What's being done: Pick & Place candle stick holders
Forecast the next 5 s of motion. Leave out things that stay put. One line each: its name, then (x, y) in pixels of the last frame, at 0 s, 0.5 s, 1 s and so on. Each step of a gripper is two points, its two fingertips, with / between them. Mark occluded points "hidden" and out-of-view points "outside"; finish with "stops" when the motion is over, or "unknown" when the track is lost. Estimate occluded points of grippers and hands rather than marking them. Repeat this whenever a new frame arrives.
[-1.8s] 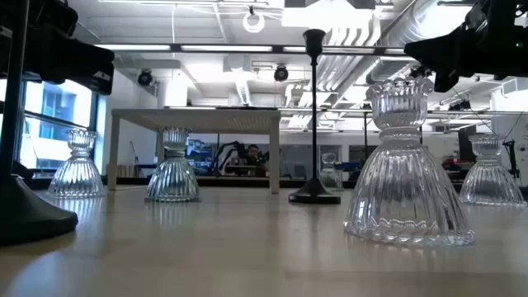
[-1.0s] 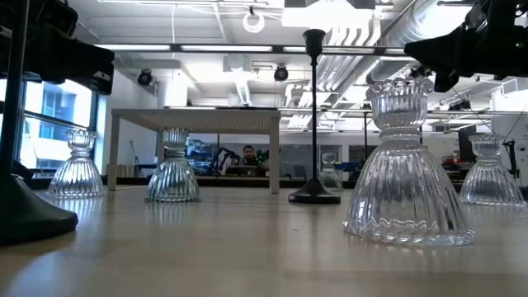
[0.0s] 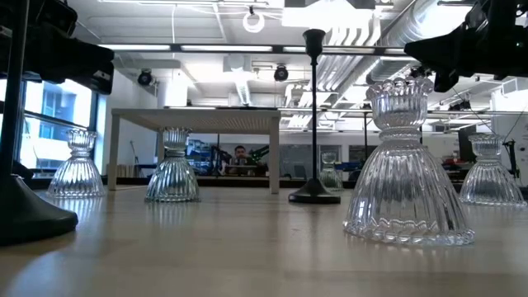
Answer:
black metal candlestick: hidden hidden hidden hidden hidden hidden hidden (355, 73) (285, 59) (264, 79) (259, 83)
robot's left gripper: (110, 56)/(110, 56) (119, 63)/(119, 63) stops
robot's right gripper: (404, 49)/(404, 49) (403, 78)/(403, 78) (421, 94)/(425, 95) (417, 113)/(433, 114) (400, 119)/(415, 120) (399, 118)/(405, 118) (389, 99)/(392, 100) (353, 26)/(354, 28) (274, 22)/(276, 24) (256, 57)/(257, 58) (255, 57)/(257, 58)

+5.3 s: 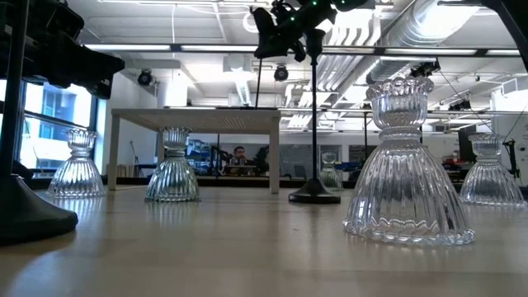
robot's left gripper: (122, 65)/(122, 65) (122, 66)/(122, 66) (122, 66)/(122, 66) (122, 67)/(122, 67) (122, 68)/(122, 68) (122, 68)/(122, 68) (121, 68)/(121, 68) (121, 71)/(121, 71) (140, 92)/(140, 92) (175, 99)/(172, 95) (187, 124)/(173, 106)
robot's right gripper: (255, 55)/(257, 56) (257, 57)/(259, 59) (257, 58)/(260, 60) (255, 54)/(260, 57) (255, 54)/(260, 57) (253, 49)/(262, 55) (253, 26)/(263, 34) (282, 9)/(283, 10) (328, 35)/(328, 35) (341, 61)/(341, 61) (341, 54)/(341, 54)

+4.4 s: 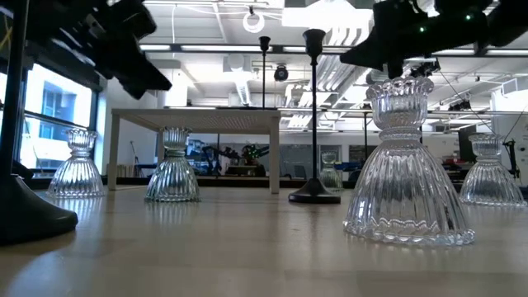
ribbed glass candle holder: (173, 165) (173, 165) (173, 165) (173, 165) (178, 121) (207, 62) (221, 53) (223, 79) (224, 106) stops
robot's left gripper: (171, 89)/(170, 88) (187, 121)/(175, 104) (189, 135)/(175, 130) (190, 151)/(182, 151) (192, 121)/(184, 115) (219, 18)/(219, 8) (219, 72)/(224, 70) (226, 93)/(232, 92) (224, 100)/(230, 99) (219, 102)/(225, 102) (220, 103)/(226, 102)

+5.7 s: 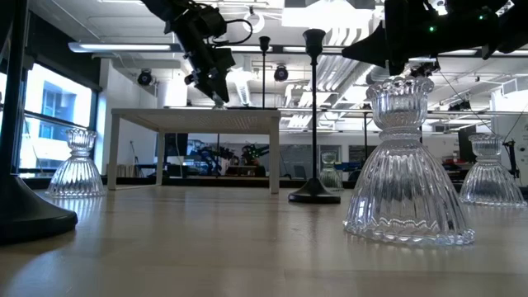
ribbed glass candle holder: (78, 164) (78, 164) (78, 164) (78, 164) (78, 164) (78, 164) (78, 164) (76, 162) (81, 141) (137, 81) (171, 55)
robot's left gripper: (218, 103)/(224, 103) (216, 104)/(224, 103) (215, 74)/(223, 71) (191, 17)/(190, 15) (74, 88)/(74, 88) (81, 108)/(79, 105) (82, 135)/(81, 133) (82, 148)/(78, 148) (85, 121)/(79, 114) (137, 19)/(139, 8) (168, 63)/(174, 61)

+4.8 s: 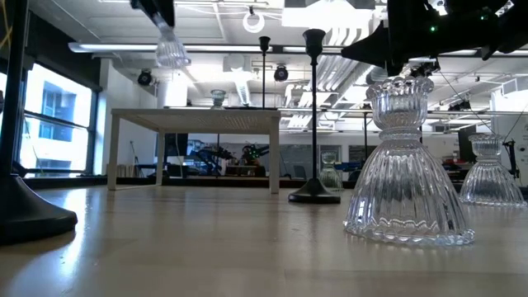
ribbed glass candle holder: (171, 45) (171, 70) (172, 96) (175, 107) stops
robot's left gripper: (166, 36)/(171, 30) (163, 81)/(170, 80) (170, 97)/(176, 97) (173, 100)/(179, 99) (173, 100)/(180, 99) (172, 100)/(180, 99) (175, 64)/(182, 63) outside (198, 27)/(198, 27) (183, 34)/(183, 33) (182, 40)/(182, 40)
robot's right gripper: (340, 54)/(340, 54) (340, 55)/(340, 55) (340, 55)/(340, 55) (340, 56)/(340, 56) (340, 56)/(340, 56) (340, 56)/(340, 56) (340, 56)/(340, 56) (341, 62)/(341, 62) (373, 90)/(373, 90) (400, 86)/(400, 86) (446, 66)/(437, 76)

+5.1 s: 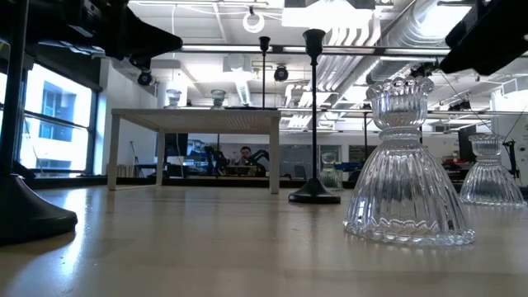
ribbed glass candle holder: (406, 163) (406, 163) (383, 154) (257, 153) (218, 164) stops
robot's left gripper: (182, 42)/(181, 42) (182, 42)/(182, 41) (182, 43)/(181, 42) (182, 43)/(181, 42) (182, 43)/(182, 42) (178, 60)/(178, 60) (177, 68)/(176, 67) (212, 106)/(204, 94) (226, 131)/(217, 118) (239, 134)/(233, 128) (237, 138)/(232, 132)
robot's right gripper: (460, 53)/(441, 71) (412, 103)/(386, 122) (354, 89)/(346, 107) (228, 108)/(239, 119) (196, 131)/(211, 136) (188, 90)/(213, 104) (268, 57)/(268, 59) (330, 61)/(330, 62) (341, 54)/(341, 54) stops

